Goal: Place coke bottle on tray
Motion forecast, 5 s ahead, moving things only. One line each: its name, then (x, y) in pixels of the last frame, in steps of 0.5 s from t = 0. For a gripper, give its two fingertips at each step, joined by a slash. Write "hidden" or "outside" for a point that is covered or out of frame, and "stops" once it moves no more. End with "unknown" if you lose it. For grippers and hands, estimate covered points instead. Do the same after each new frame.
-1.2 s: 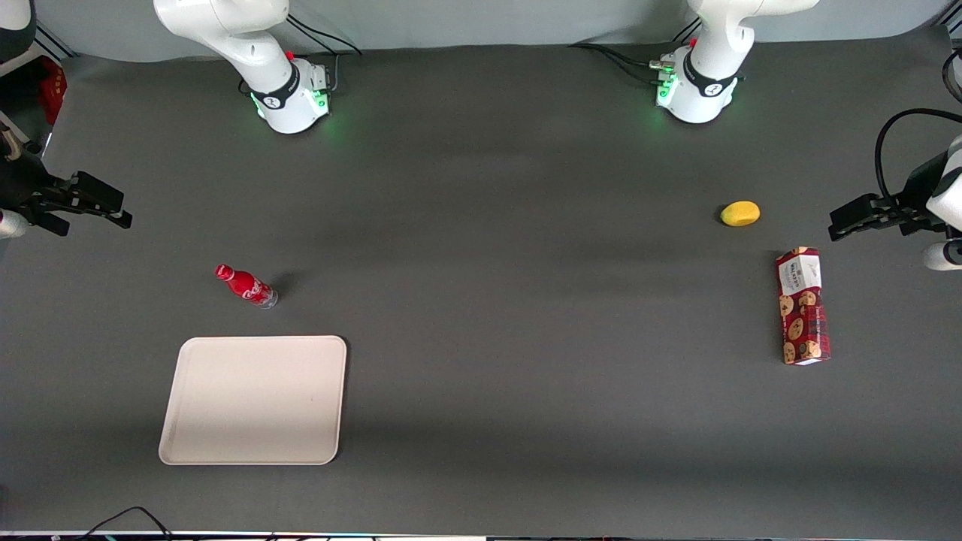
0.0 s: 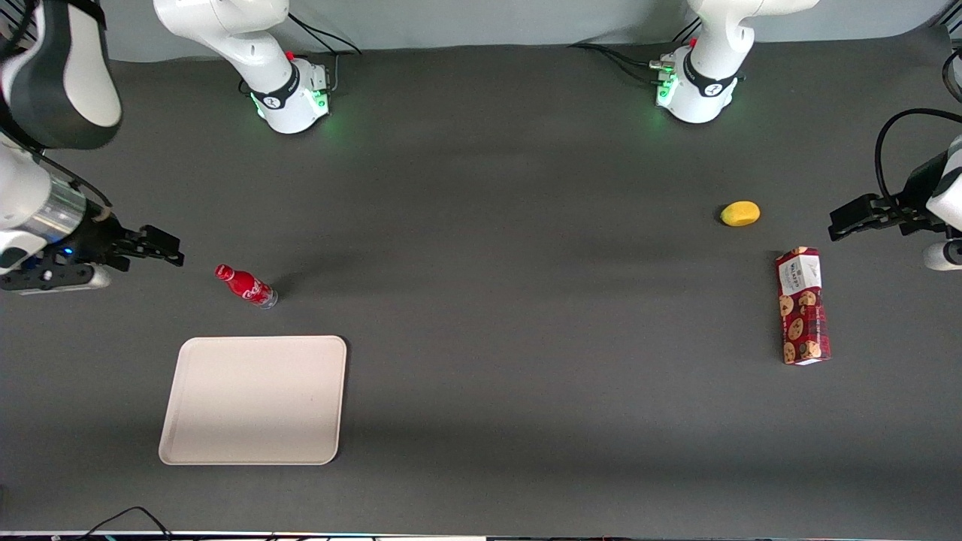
red coke bottle: (248, 286) (248, 286) (248, 286) (248, 286) (248, 286) (220, 280) (170, 271) (122, 275) (109, 338) (135, 383) (158, 397)
gripper: (132, 267)/(181, 262) (181, 282)/(224, 278) (200, 280)/(241, 277) (210, 279)/(248, 276) (227, 280)/(243, 278) (225, 277)/(241, 275) (165, 243)/(184, 241) (83, 260)/(106, 255) (62, 332)/(86, 324) (108, 387)/(127, 379) (137, 397)/(154, 390)

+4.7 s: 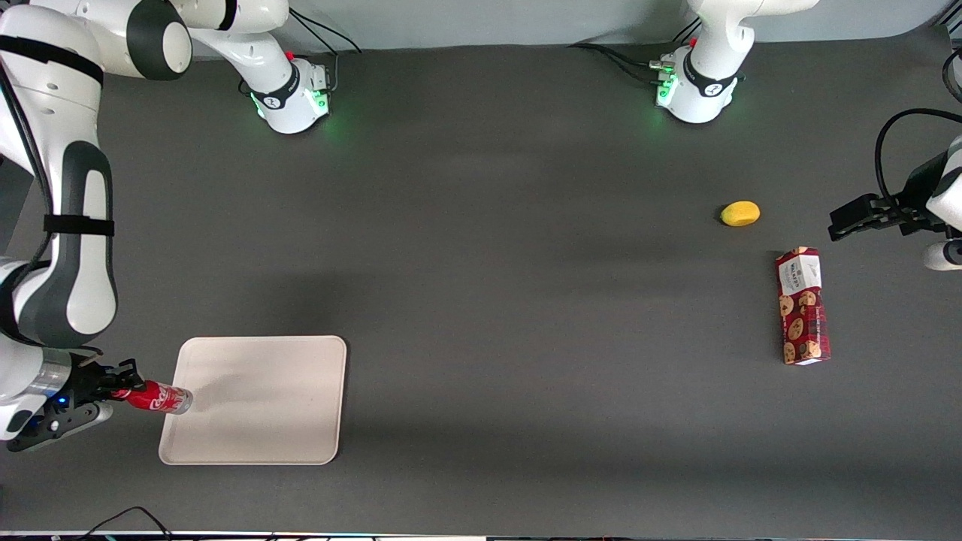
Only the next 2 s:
gripper: (126, 395)/(145, 388) (142, 396)/(159, 389) (130, 402)/(166, 389) (85, 373)/(137, 359) (73, 287)/(126, 281)

